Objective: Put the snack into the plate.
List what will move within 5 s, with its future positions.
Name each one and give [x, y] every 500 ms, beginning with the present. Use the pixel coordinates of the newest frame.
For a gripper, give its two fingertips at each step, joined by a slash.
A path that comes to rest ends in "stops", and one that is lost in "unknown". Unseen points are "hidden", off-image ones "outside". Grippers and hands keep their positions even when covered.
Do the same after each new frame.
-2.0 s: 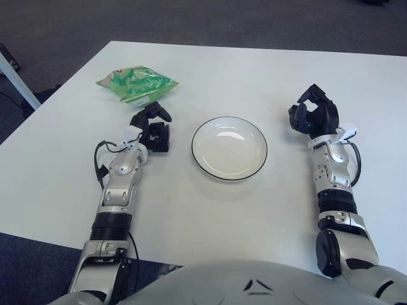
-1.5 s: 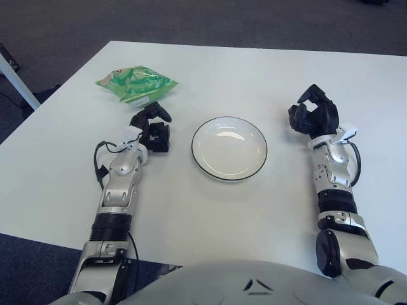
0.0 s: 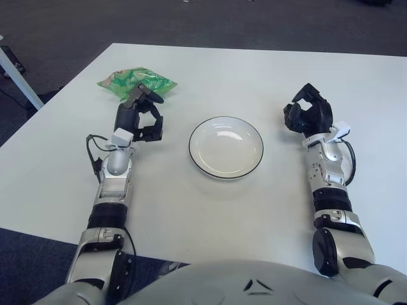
green chip bag: [137, 85] [129, 85] [128, 85] [128, 85] [128, 85] [128, 85] [128, 85] [128, 85] [129, 83] [131, 80] [134, 79]
left gripper: [162, 116]/[163, 102] [155, 119]/[156, 104] [144, 113]/[143, 97] [132, 91]/[125, 71] [112, 75]/[111, 39] [109, 87]/[122, 42] [104, 87]/[130, 38] [109, 90]/[139, 45] [118, 93]/[151, 56] [128, 96]/[166, 70] [135, 104]/[171, 78]

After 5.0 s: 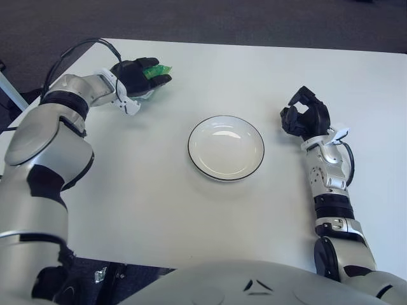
green chip bag: [134, 79] [126, 78] [122, 78] [118, 79] [114, 80] [111, 81] [108, 82] [108, 82] [108, 82] [110, 82] [112, 82]
left gripper: [135, 104]/[171, 78] [141, 116]/[166, 81] [142, 116]/[163, 84] [142, 112]/[159, 88] [146, 109]/[160, 92] [166, 110]/[177, 97] [185, 111]/[193, 102] [193, 115]/[202, 105] [169, 94]/[175, 83] [156, 89]/[155, 75] [143, 84]/[134, 67]
right gripper: [285, 109]/[289, 105] [283, 111]/[286, 106] [281, 112]/[285, 108] [280, 114]/[283, 110] [278, 115]/[282, 111] [278, 116]/[281, 112] stops

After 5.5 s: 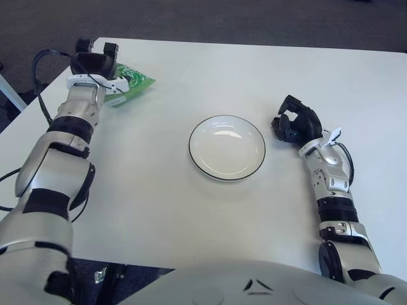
green chip bag: [114, 83] [114, 83] [116, 83] [133, 85] [159, 93] [178, 107] [185, 117] [186, 123] stops
white plate with dark rim: [227, 148] [227, 148] [227, 148] [227, 148] [227, 148] [229, 150] [239, 157] [246, 163] stops
left gripper: [130, 79]/[114, 60] [124, 91]/[115, 70] [128, 89]/[122, 71] [143, 89]/[142, 72] [160, 100]/[170, 81] [168, 118]/[192, 99] [173, 131]/[200, 112] [174, 139]/[201, 117] [174, 132]/[195, 100] [175, 126]/[189, 84] [175, 121]/[190, 71]

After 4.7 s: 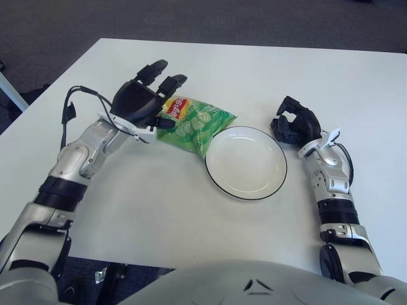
green chip bag: [185, 124] [185, 124] [185, 125] [186, 126] [189, 126] [194, 127] [196, 128] [192, 121] [187, 114] [183, 109] [184, 108]
white plate with dark rim: [246, 163] [246, 163] [246, 163] [246, 163] [247, 164] [252, 168] [257, 173] [259, 175] stops
left gripper: [175, 124]/[186, 78] [175, 123]/[193, 75] [173, 130]/[200, 85] [170, 138]/[203, 96] [169, 140]/[208, 102] [177, 142]/[214, 106] [188, 143]/[217, 110] [184, 135]/[206, 107] [181, 128]/[196, 104] [178, 121]/[190, 99] [178, 118]/[192, 94]

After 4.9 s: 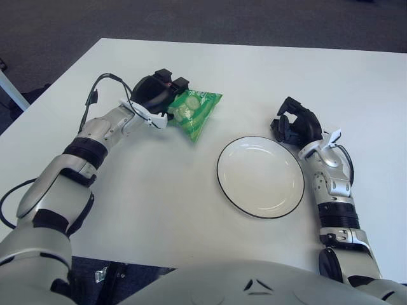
green chip bag: [179, 107] [203, 113] [228, 119] [252, 125] [251, 137] [249, 149] [251, 159] [254, 166] [253, 164] [248, 153] [242, 142]
white plate with dark rim: [261, 177] [261, 177] [261, 177] [261, 177] [261, 177] [261, 177] [260, 177] [259, 177] [257, 172] [252, 161] [247, 149]
left gripper: [174, 117]/[187, 93] [192, 122]/[210, 95] [211, 127]/[232, 97] [229, 132]/[255, 99] [229, 143]/[259, 115] [229, 154]/[264, 131] [230, 163]/[268, 142] [231, 170]/[270, 150] [231, 170]/[266, 150] [229, 161]/[260, 141] [226, 152]/[254, 132]

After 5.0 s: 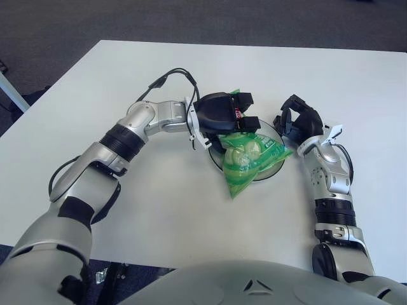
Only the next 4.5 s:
green chip bag: [242, 142] [238, 134] [234, 129] [227, 128] [218, 129] stops
white plate with dark rim: [247, 149] [242, 142] [238, 137] [233, 135] [228, 135] stops
left gripper: [226, 152]/[254, 132] [223, 144]/[250, 124] [219, 140]/[245, 119] [210, 140]/[239, 118] [193, 142]/[233, 118] [187, 142]/[237, 112] [196, 140]/[247, 98] [204, 136]/[252, 82] [205, 121]/[239, 56] [195, 105]/[213, 40]

